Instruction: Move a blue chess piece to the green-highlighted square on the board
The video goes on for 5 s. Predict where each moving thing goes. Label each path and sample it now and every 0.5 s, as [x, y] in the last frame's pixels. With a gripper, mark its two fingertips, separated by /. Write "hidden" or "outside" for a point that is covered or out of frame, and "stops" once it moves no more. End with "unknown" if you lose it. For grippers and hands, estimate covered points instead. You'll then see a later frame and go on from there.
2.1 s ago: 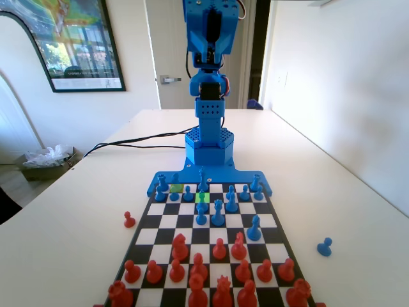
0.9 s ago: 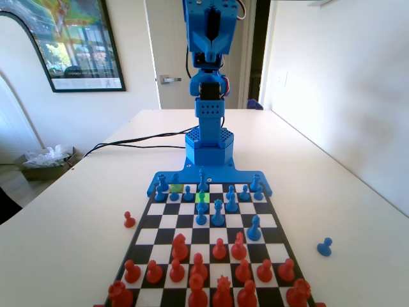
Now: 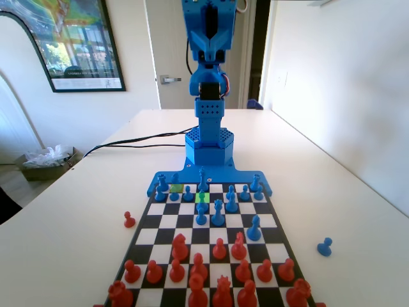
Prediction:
gripper: [205, 77]/[206, 77] [188, 101]/[189, 101] [177, 128]/[177, 129] [169, 142]/[170, 142] [169, 158]/[169, 158] [170, 168]/[171, 168] [174, 175]/[174, 175] [173, 179]/[175, 179] [174, 184]/[177, 185] [173, 186]/[177, 187] [171, 187]/[175, 188]

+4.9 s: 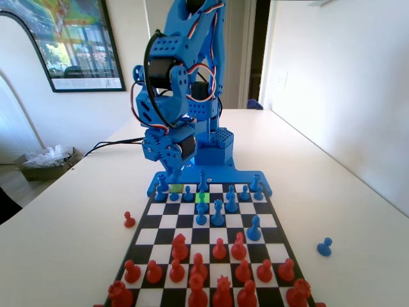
blue chess knight: [176, 183] [176, 183] [176, 183] [176, 183] [176, 183] [176, 183] [178, 181] [179, 179] [184, 178] [190, 179] [197, 180]
gripper: [172, 186]/[176, 188] [170, 187]/[173, 189] [170, 190]/[173, 191] [170, 193]/[173, 194] [170, 193]/[174, 194] [171, 192]/[172, 193] [173, 191]/[175, 192] [177, 186]/[178, 187] [179, 178]/[181, 179] [185, 181]/[187, 181] [196, 186]/[198, 186]

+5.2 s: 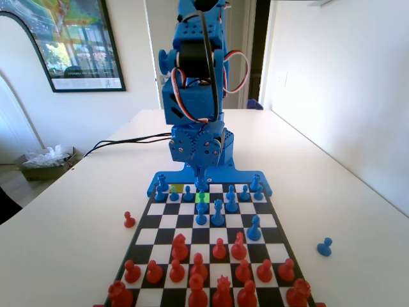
blue chess knight: [200, 180] [201, 184] [201, 187] [202, 190] stops
gripper: [196, 187]/[198, 187] [194, 191]/[195, 191] [197, 196]/[199, 196] [198, 196]/[199, 197] [198, 198]/[200, 198] [198, 199]/[200, 199] [196, 200]/[199, 200] [196, 195]/[200, 195] [197, 183]/[201, 183] [197, 146]/[197, 146] [204, 103]/[204, 103]

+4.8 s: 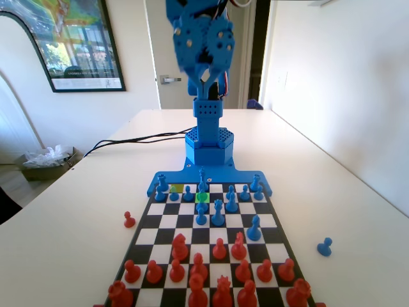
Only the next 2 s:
gripper: [199, 113]/[200, 113] [208, 104]/[208, 104] [210, 84]/[210, 84] [206, 78]/[212, 79] [206, 78]/[212, 79]

